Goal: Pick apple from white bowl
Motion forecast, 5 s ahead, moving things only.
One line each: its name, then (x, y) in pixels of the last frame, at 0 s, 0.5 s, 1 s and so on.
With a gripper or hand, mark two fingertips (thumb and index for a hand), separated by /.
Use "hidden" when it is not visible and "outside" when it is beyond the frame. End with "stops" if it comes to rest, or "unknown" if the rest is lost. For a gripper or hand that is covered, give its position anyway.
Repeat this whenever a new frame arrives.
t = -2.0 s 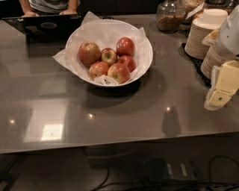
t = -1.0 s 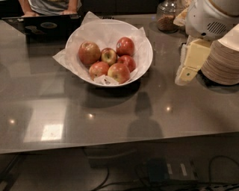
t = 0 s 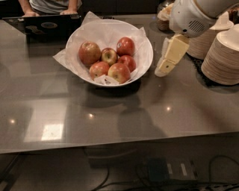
robot gripper: (159, 73)/(159, 16) (145, 70)/(144, 18) (130, 67)/(130, 21) (130, 68)/(130, 19) (125, 69)/(126, 17) (114, 67)/(116, 23) (106, 62)/(109, 27) (101, 59)/(103, 29) (96, 56)/(98, 32) (94, 58)/(95, 35) (92, 60)/(93, 37)
human hand on the left: (40, 16)/(36, 19) (43, 14)/(40, 17) (47, 12)/(44, 15) (41, 15)/(35, 18) (48, 15)/(44, 18) (50, 16)/(45, 19) (50, 16)/(46, 19) (50, 16)/(46, 19) (50, 15)/(46, 18) (60, 11)/(58, 15) (61, 11)/(60, 15)
human hand on the right: (60, 15)/(66, 17) (61, 14)/(66, 17) (61, 14)/(66, 16) (59, 14)/(65, 17) (69, 14)/(74, 18) (66, 14)/(71, 17) (65, 15)/(70, 17) (64, 8)/(68, 11) outside (79, 4)/(82, 11) (73, 9)/(77, 13)

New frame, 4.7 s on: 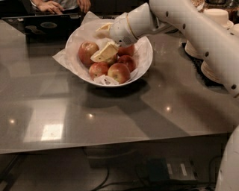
large red apple: (89, 53) (89, 53) (89, 53) (89, 53) (89, 52) (89, 52) (89, 53) (94, 50) (100, 48) (99, 49) (99, 50)
robot gripper: (93, 59)/(94, 36) (92, 60)/(93, 37) (89, 61)/(90, 39) (86, 61)/(87, 39) (83, 61)/(84, 40) (83, 61)/(84, 40) (83, 62)/(84, 41) (90, 56)/(91, 36) (98, 51)/(98, 32) (96, 50)/(97, 32) (96, 48)/(96, 33)
human hand on the left: (63, 10)/(62, 15) (60, 11)/(59, 15) (59, 11)/(58, 15) (60, 11)/(59, 15) (61, 11)/(59, 15) (59, 10)/(58, 15) (57, 9)/(57, 14) (54, 10)/(53, 15) (51, 10)/(49, 15) (43, 15)/(39, 18) (42, 15)/(37, 18)
human hand on the right: (79, 4)/(82, 11) (70, 11)/(75, 14) (67, 13)/(72, 15) (67, 13)/(72, 15) (67, 13)/(72, 15) (67, 13)/(72, 15) (67, 13)/(72, 15) (66, 12)/(70, 15) (64, 11)/(68, 15) (63, 14)/(68, 17) (63, 14)/(69, 17)

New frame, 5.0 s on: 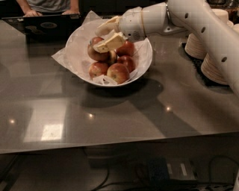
large red apple: (99, 50) (94, 49) (88, 53) stops
robot gripper: (96, 48)/(96, 33) (96, 46)/(98, 26) (102, 57)/(107, 12) (99, 57)/(104, 16) (92, 55)/(97, 27) (88, 50)/(91, 37) (88, 48)/(90, 38) (89, 52)/(92, 34) (92, 65)/(98, 23) (91, 64)/(97, 24) (90, 64)/(96, 26)
human hand on the left: (42, 15)/(37, 18) (50, 12)/(48, 16) (44, 14)/(38, 17) (45, 14)/(39, 17) (49, 14)/(42, 16) (56, 14)/(51, 17) (54, 15)/(50, 18) stops
human hand on the right: (63, 14)/(69, 17) (60, 7)/(62, 11) (68, 8)/(71, 10) (63, 10)/(67, 11) (66, 14)/(71, 17) stops

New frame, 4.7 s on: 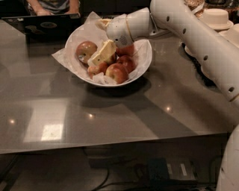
robot gripper: (90, 64)/(96, 24) (89, 64)/(95, 28) (88, 65)/(94, 31) (87, 63)/(93, 34) (86, 64)/(92, 36) (85, 64)/(91, 38) (83, 62)/(90, 41) (83, 60)/(89, 41) (83, 60)/(89, 42) (83, 60)/(89, 42) (82, 59)/(88, 40)
human hand on the left: (53, 15)/(49, 18) (53, 15)/(49, 18) (53, 15)/(49, 18) (46, 15)/(41, 18) (44, 15)/(38, 17) (38, 15)/(31, 19) (41, 15)/(33, 19) stops

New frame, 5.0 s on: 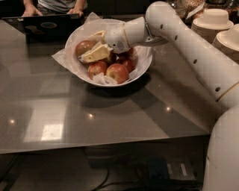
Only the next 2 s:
large red apple: (86, 51) (89, 48) (99, 45) (115, 44) (133, 47)
robot gripper: (82, 59)/(88, 40) (85, 56)/(91, 36) (96, 53)/(100, 32) (112, 53)/(113, 30) (130, 57)/(129, 33)

